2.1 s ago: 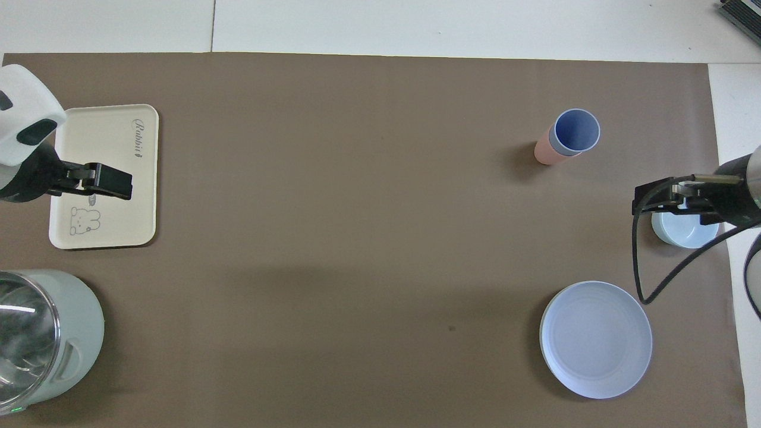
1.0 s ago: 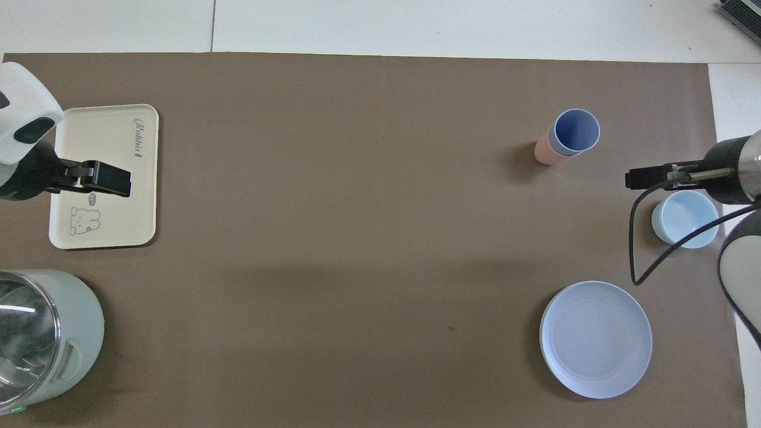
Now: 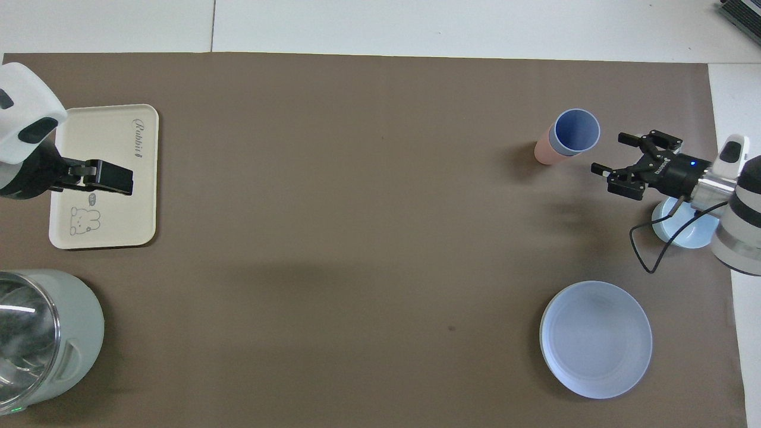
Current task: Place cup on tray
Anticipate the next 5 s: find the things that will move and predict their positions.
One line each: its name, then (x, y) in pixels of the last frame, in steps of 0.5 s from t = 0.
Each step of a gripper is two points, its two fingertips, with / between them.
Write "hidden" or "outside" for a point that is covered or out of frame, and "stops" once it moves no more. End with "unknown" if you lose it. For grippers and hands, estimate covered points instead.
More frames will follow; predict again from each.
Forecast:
blue cup: (570, 134) (570, 134) (570, 134) (569, 132) (567, 128) (500, 103) (435, 117) (397, 126) stops
pink cup: (560, 141) (560, 141) (560, 141) (560, 140) (559, 135) (500, 113) (445, 125) (411, 133) stops
robot's left gripper: (126, 187)/(61, 184) (128, 187)/(62, 185) (128, 189)/(62, 186) (128, 188)/(63, 185) (130, 186)/(65, 183) (175, 175)/(123, 178) (308, 151)/(266, 163) (375, 139)/(337, 154) (387, 136)/(353, 149) (385, 128)/(357, 142) (385, 136)/(378, 139)
robot's right gripper: (610, 136)/(585, 164) (586, 136)/(563, 166) (577, 129)/(552, 158) (564, 130)/(543, 155) (564, 110)/(539, 134) (510, 98)/(482, 129) (458, 110)/(436, 147) (425, 115)/(404, 155) stops

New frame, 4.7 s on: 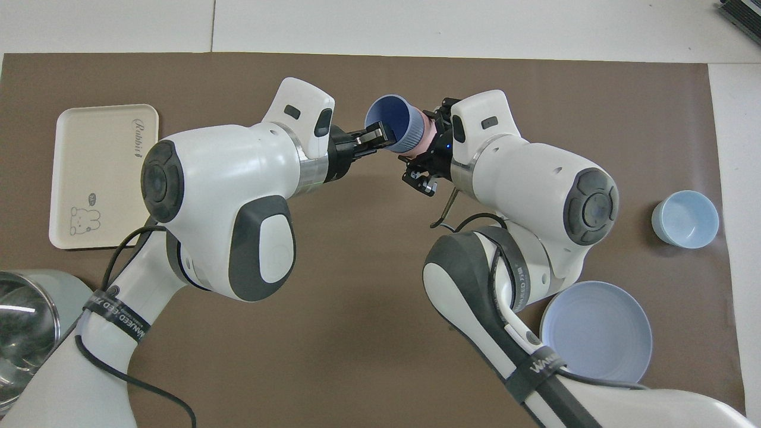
blue cup: (398, 125) (400, 125) (390, 120) (190, 84) (139, 106) (96, 131) (83, 149) (93, 156) stops
pink cup: (411, 133) (414, 133) (413, 133) (480, 100) (495, 93) (507, 87) (529, 82) (557, 84) (587, 104) (583, 122) (567, 143)
robot's left gripper: (392, 135)/(373, 144) (384, 134)/(378, 137) (339, 115)/(336, 117) (155, 87)/(153, 89) (38, 112)/(35, 113) (42, 141)/(39, 142) (67, 155)/(64, 156) (71, 149)/(56, 152) (89, 126)/(47, 130) (135, 147)/(83, 139) (86, 173)/(18, 161)
robot's right gripper: (426, 115)/(405, 154) (429, 115)/(408, 154) (428, 116)/(407, 155) (499, 88)/(470, 121) (525, 80)/(492, 109) (525, 80)/(492, 109) (531, 78)/(499, 107) (573, 71)/(544, 107) (601, 95)/(577, 128) (584, 112)/(563, 143) (574, 119)/(553, 150)

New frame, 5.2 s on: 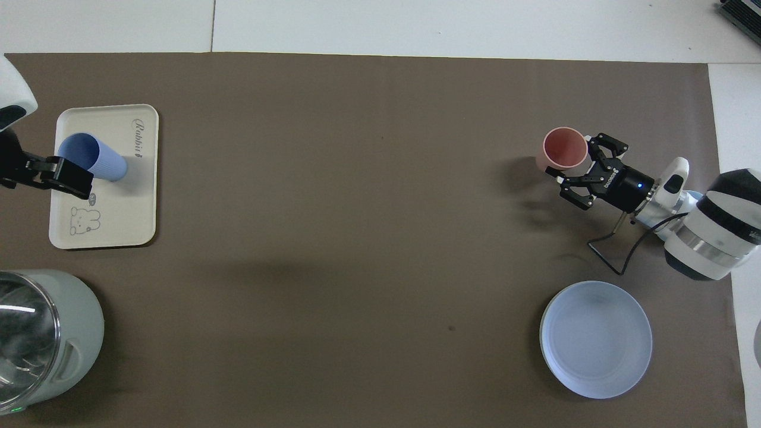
pink cup: (562, 150) (561, 160) (560, 167) stops
robot's left gripper: (82, 190)/(14, 180) (87, 184)/(16, 178) (93, 179)/(23, 173) (105, 190)/(38, 184) (97, 193)/(27, 187) (103, 182)/(35, 177) (115, 175)/(50, 171) (112, 176)/(48, 173) (88, 183)/(23, 183) stops
robot's right gripper: (566, 135)/(546, 165) (563, 151)/(544, 179) (569, 150)/(545, 183) (573, 143)/(549, 178) (621, 111)/(589, 149) (599, 113)/(561, 148) (617, 113)/(578, 153) (667, 124)/(622, 168) (689, 171)/(626, 181) (720, 209)/(652, 201) (723, 208)/(656, 202)

